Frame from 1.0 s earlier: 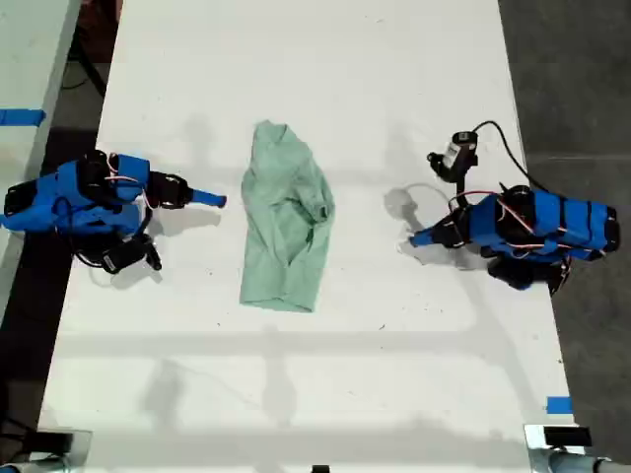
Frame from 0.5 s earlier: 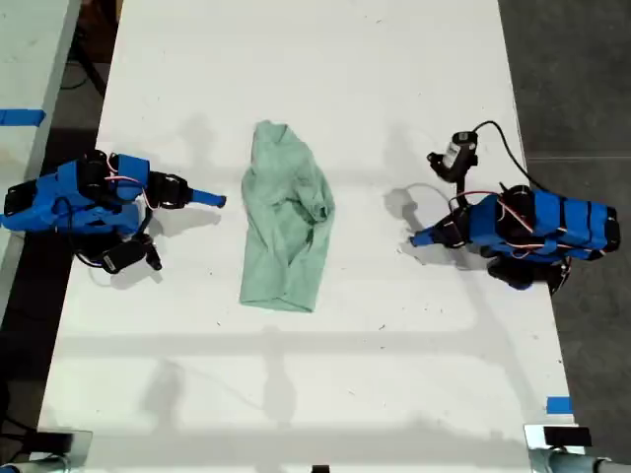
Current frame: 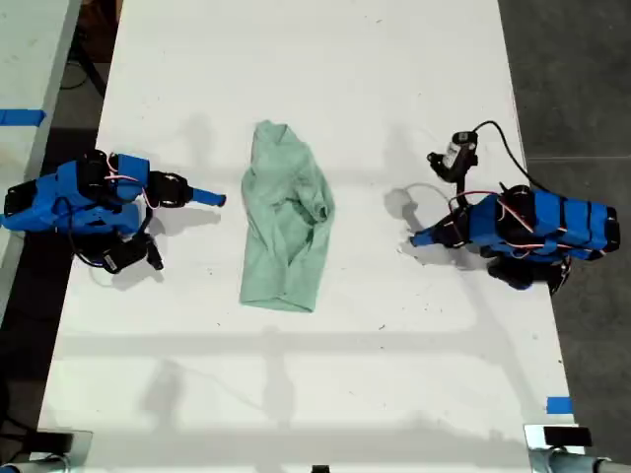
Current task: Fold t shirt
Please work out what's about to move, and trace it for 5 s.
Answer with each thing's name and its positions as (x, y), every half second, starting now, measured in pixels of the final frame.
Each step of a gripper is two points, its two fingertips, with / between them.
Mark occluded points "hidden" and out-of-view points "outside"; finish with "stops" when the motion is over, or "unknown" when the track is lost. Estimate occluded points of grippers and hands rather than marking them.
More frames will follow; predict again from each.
light green t-shirt: (285, 221) (285, 221) (285, 221) (285, 221) (285, 221) (284, 228) (282, 236) (280, 245) (270, 230) (267, 226) (268, 232)
robot's left gripper: (219, 205)/(222, 206) (219, 206)/(222, 205) (219, 226)/(224, 223) (222, 204)/(224, 202) (260, 264)/(280, 269) (256, 285)/(260, 286) (274, 315)/(275, 315) (255, 280)/(256, 280) (249, 216)/(250, 216) (256, 229)/(257, 229) (260, 269)/(260, 269)
robot's right gripper: (419, 238)/(416, 240) (419, 238)/(416, 240) (419, 237)/(415, 238) (407, 231)/(406, 231) (332, 263)/(311, 266) (312, 289)/(297, 292) (330, 304)/(329, 304) (323, 276)/(322, 276) (314, 224)/(312, 225) (294, 282)/(273, 292) (269, 294)/(252, 304)

